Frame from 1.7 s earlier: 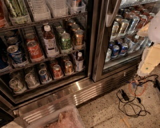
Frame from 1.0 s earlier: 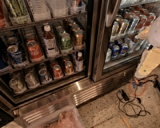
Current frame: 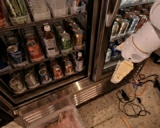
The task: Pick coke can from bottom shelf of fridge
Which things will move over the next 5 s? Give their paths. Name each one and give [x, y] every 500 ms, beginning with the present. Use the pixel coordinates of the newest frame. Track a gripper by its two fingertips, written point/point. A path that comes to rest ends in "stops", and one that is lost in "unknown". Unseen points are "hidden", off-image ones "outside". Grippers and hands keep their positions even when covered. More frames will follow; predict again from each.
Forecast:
robot gripper: [113, 82]/[116, 48] [110, 83]/[114, 49] [108, 84]/[112, 50] [97, 84]/[102, 53] [91, 85]/[95, 57] [87, 87]/[90, 61] [85, 89]/[88, 65] [83, 92]/[86, 69] [80, 95]/[83, 73] [77, 96]/[81, 74] [76, 96]/[81, 75]

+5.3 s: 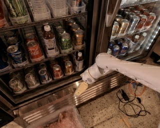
robot gripper: [75, 96]/[80, 75] [71, 96]/[78, 75] [66, 96]/[75, 75] [63, 96]/[72, 76] [59, 96]/[71, 77] [56, 96]/[69, 76] [53, 96]/[68, 76] [53, 97]/[69, 77] [51, 98]/[70, 78] [50, 97]/[70, 79] [49, 95]/[70, 78]

